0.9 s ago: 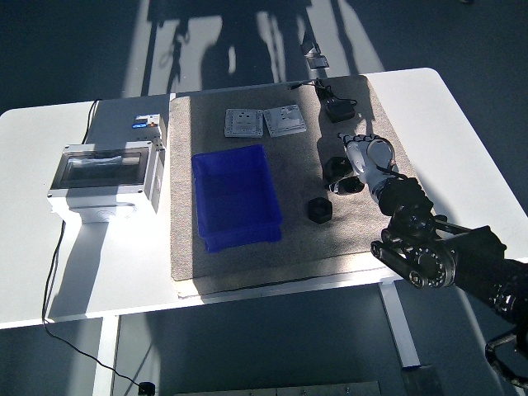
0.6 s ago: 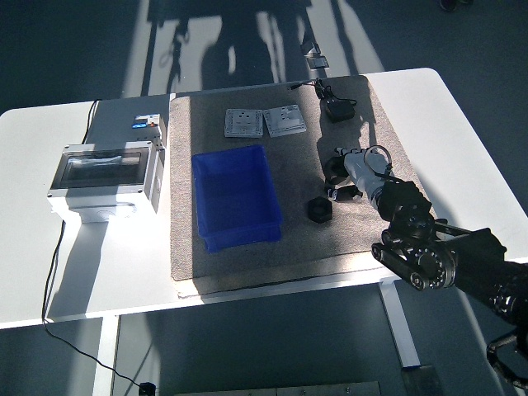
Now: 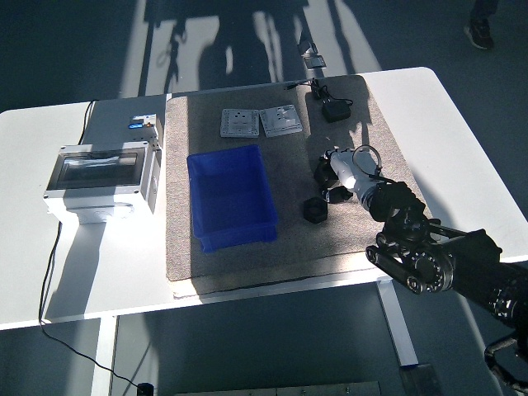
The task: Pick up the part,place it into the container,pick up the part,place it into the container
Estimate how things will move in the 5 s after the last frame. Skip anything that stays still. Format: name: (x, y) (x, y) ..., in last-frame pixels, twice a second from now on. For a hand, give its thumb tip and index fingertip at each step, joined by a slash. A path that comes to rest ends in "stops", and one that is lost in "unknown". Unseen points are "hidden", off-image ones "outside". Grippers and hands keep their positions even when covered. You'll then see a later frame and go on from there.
black hexagonal nut: (328, 172) (316, 133) (225, 189) (236, 193) (229, 186) (224, 179) stops
black hexagonal nut: (315, 210) (315, 210) hidden hidden hidden (315, 210) (315, 210) (307, 183) (264, 187) (239, 215) (213, 203)
five-fingered robot hand: (323, 190)/(324, 155) (308, 150)/(308, 116) (225, 208)/(211, 170) (235, 213)/(221, 173) (237, 221)/(229, 160) (282, 219)/(286, 161) (304, 224)/(310, 185) (300, 198)/(305, 165) (261, 203)/(259, 169) (245, 208)/(247, 163) (282, 167)/(318, 108)

